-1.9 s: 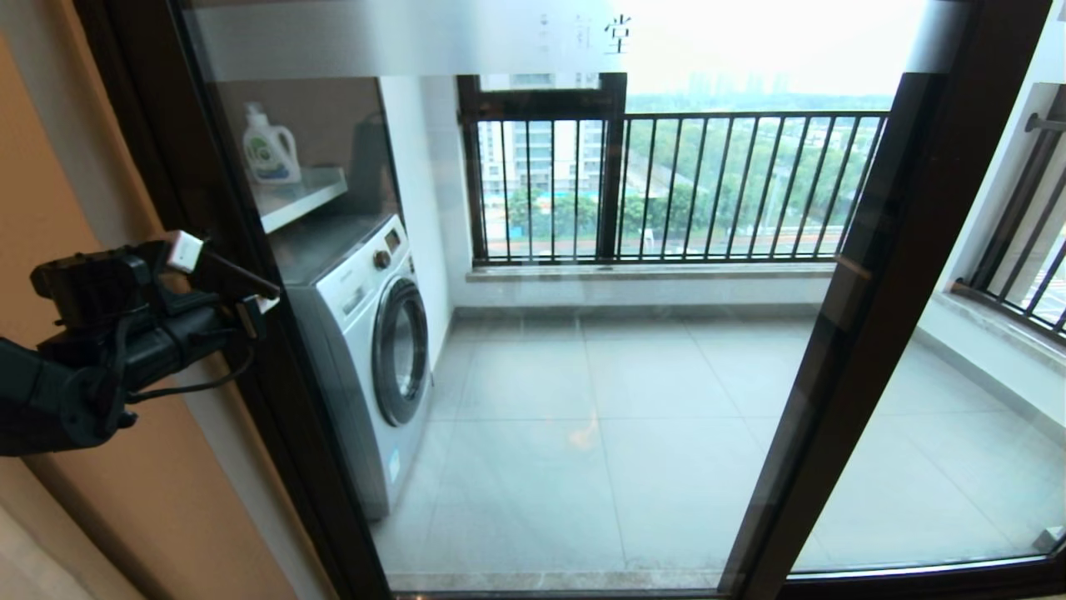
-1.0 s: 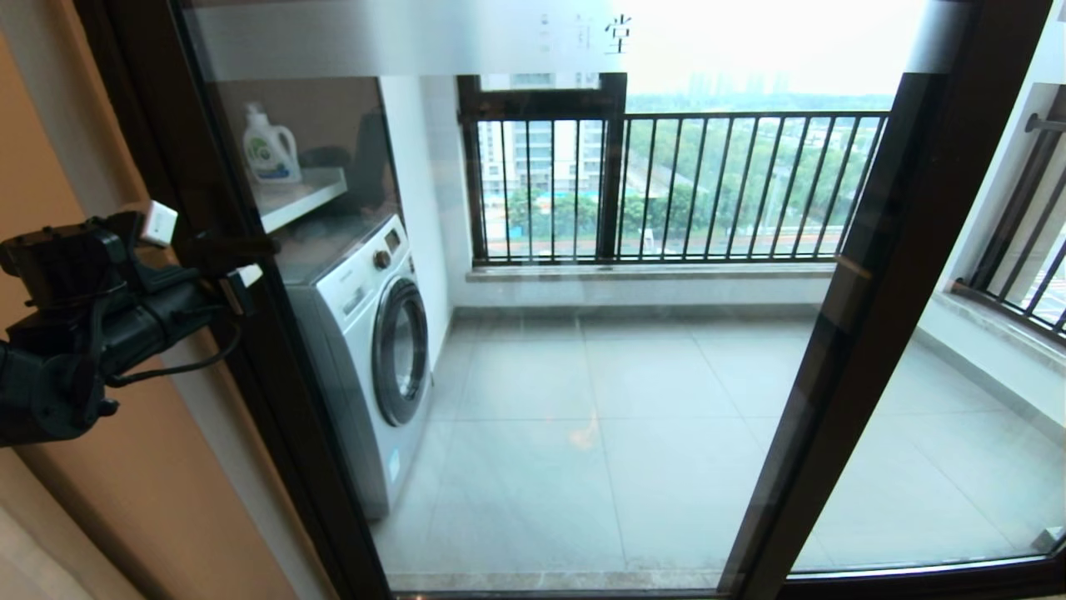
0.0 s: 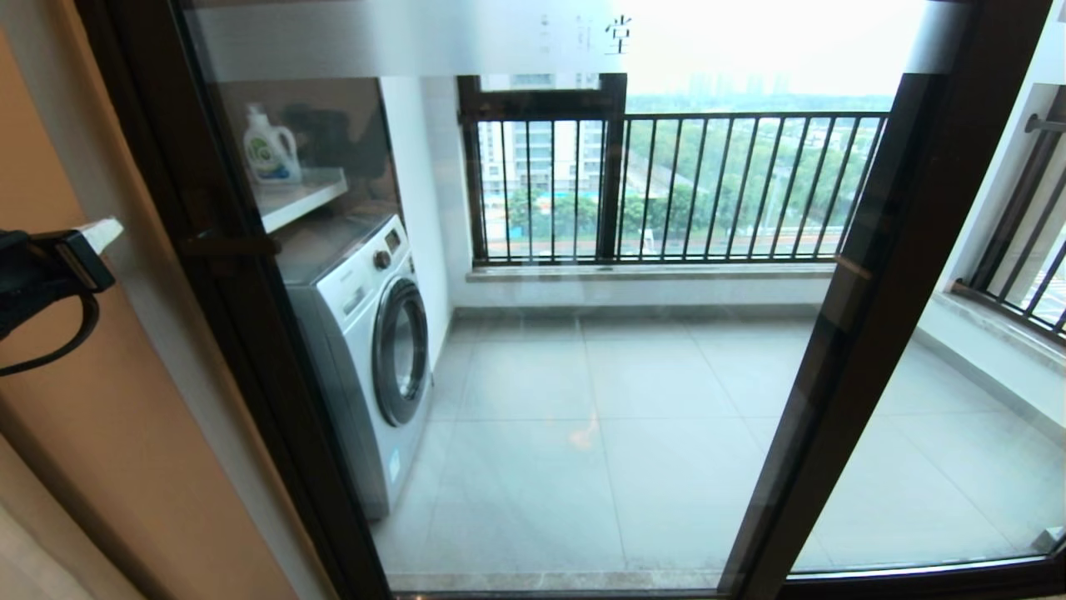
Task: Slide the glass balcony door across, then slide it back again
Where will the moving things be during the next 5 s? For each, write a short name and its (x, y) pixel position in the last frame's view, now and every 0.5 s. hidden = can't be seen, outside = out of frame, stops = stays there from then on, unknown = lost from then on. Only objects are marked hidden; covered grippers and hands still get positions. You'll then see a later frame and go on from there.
robot's left gripper: (102, 231) (203, 197) (260, 232) (275, 274) (269, 287) (232, 298) (208, 301) (205, 305) (149, 285) (159, 272) (179, 261)

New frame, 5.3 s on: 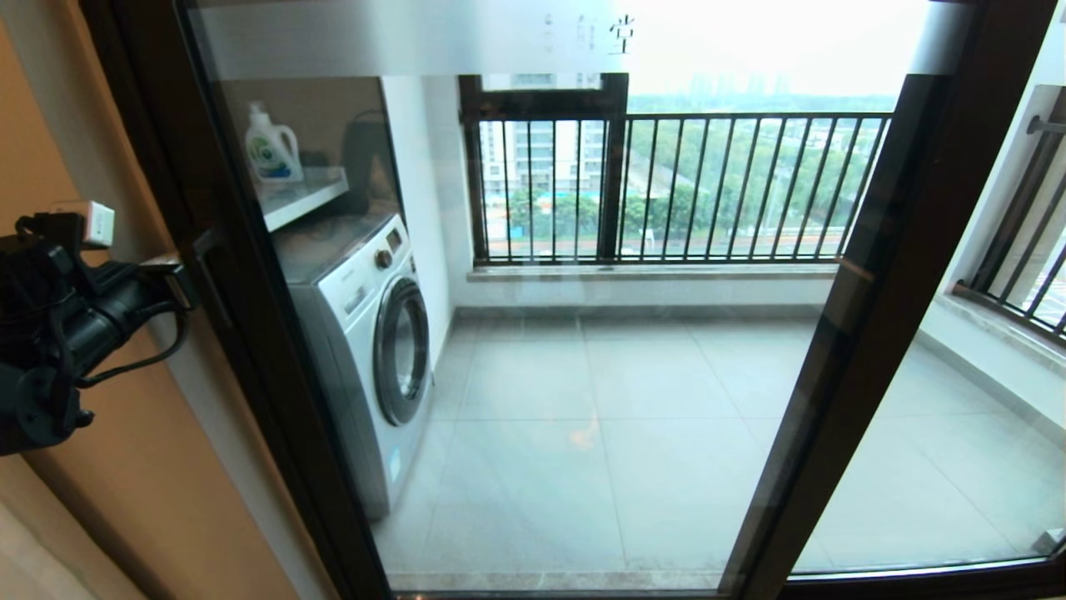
sliding glass door: (580, 270) (582, 270) (584, 270) (587, 270) (603, 270) (651, 272) (694, 274) (730, 275) (740, 275) (751, 275) (772, 276)
robot's left gripper: (200, 263) (219, 262) (229, 261) (228, 258) (240, 258) (266, 253) (304, 260) (347, 258) (383, 250) (412, 253) (439, 256)

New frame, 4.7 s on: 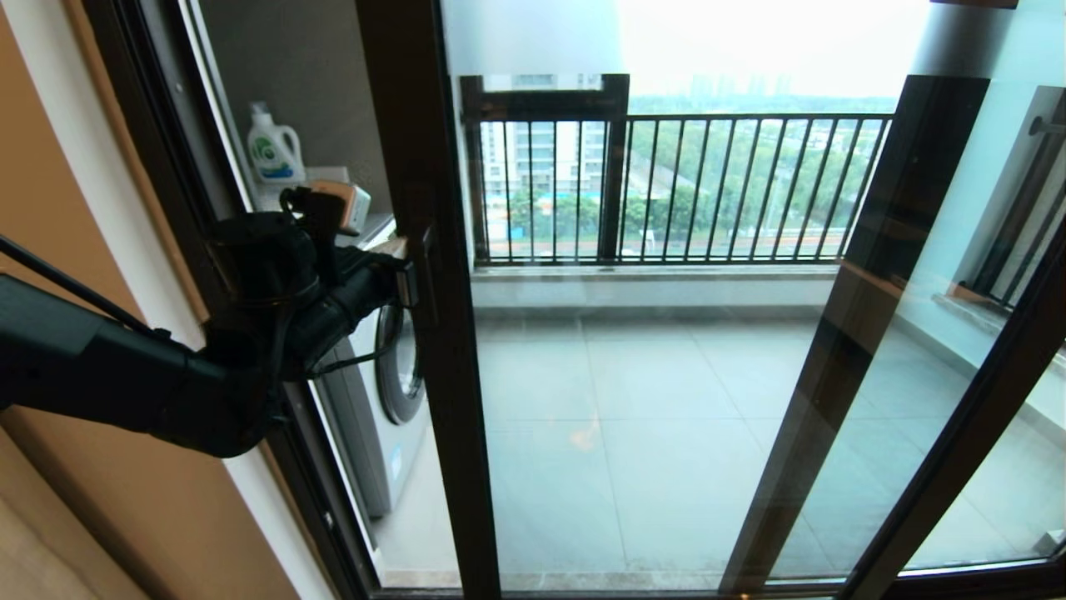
sliding glass door: (755, 275) (781, 277) (806, 277) (818, 277) stops
robot's left gripper: (421, 254) (450, 258) (478, 262) (491, 265) (434, 262) (241, 315) (13, 453) outside outside stops

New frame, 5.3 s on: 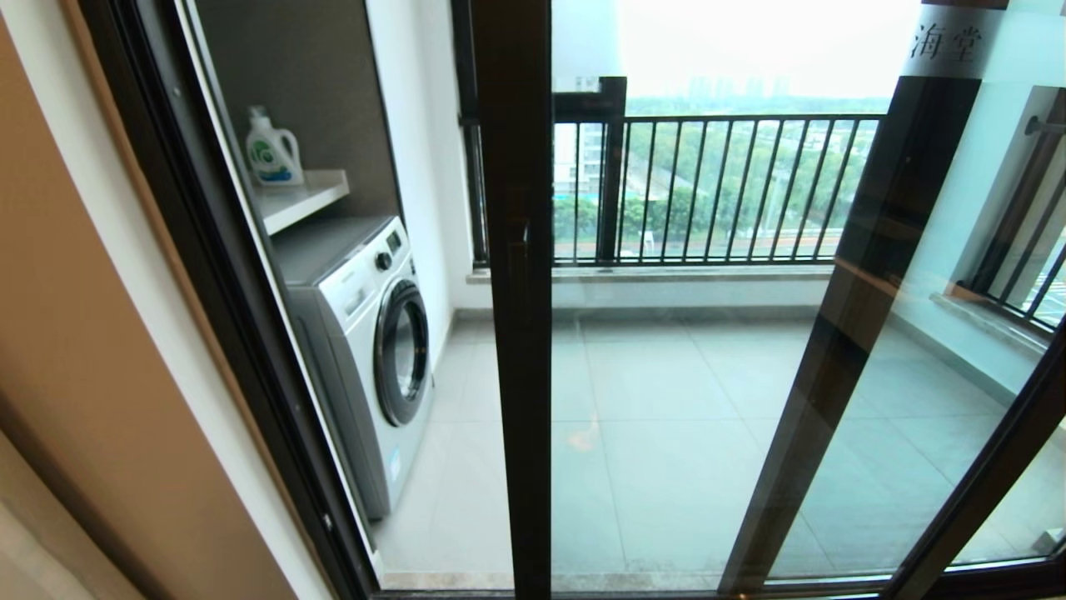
robot's right gripper: outside outside (758, 280) (599, 275) (535, 274) (501, 267) (507, 263) (523, 258) (531, 252) (547, 252) (512, 224)

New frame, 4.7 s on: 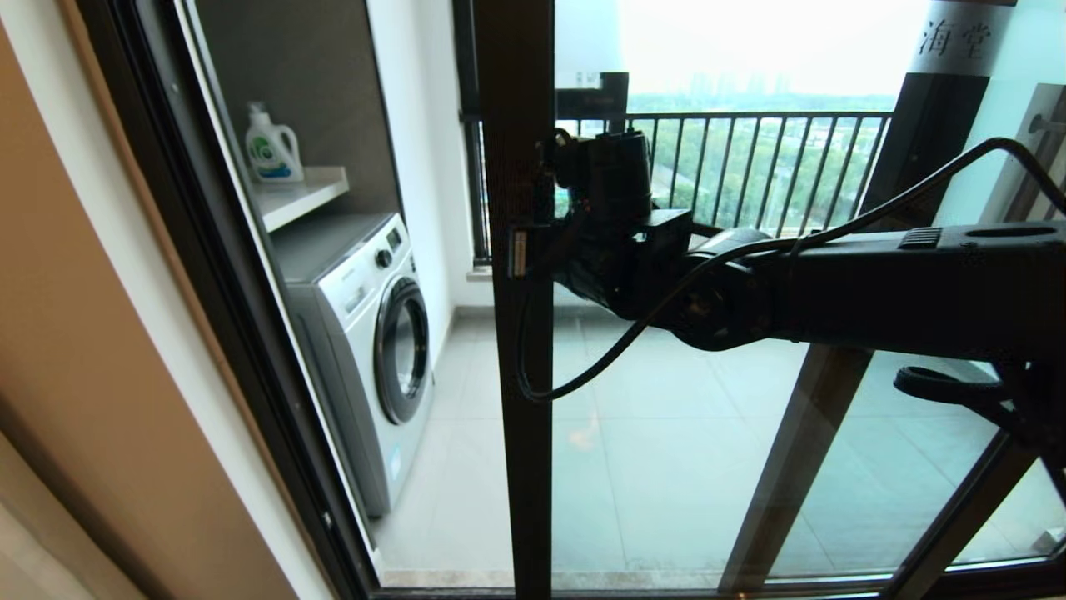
sliding glass door: (820, 277) (820, 277) (820, 277) (821, 277) (823, 277) (831, 278) (838, 278) stops
robot's right gripper: (541, 238) (489, 218) (504, 251) (523, 249) (536, 251) (543, 248) (520, 243) (517, 248) (542, 247) (553, 247) (566, 247)

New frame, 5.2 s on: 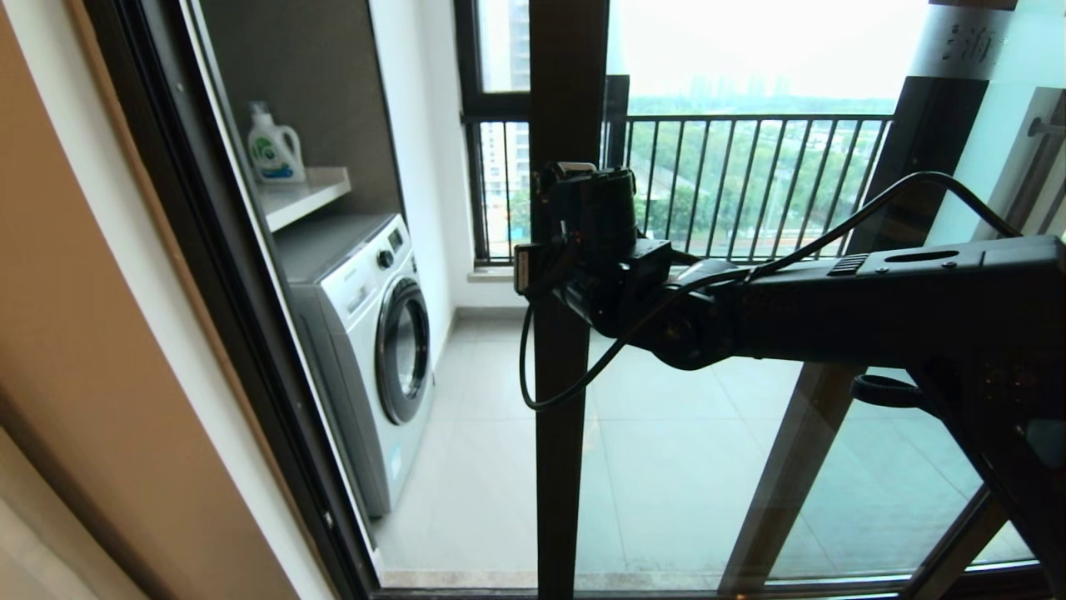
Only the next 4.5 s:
sliding glass door: (849, 280) (865, 282) (879, 283) (892, 285) (908, 287) (925, 288) (941, 290) (947, 292) (952, 292) (956, 293)
robot's right gripper: (570, 247) (583, 247) (607, 244) (639, 248) (662, 252) (696, 249) (705, 247) (686, 242) (719, 252) (770, 264)

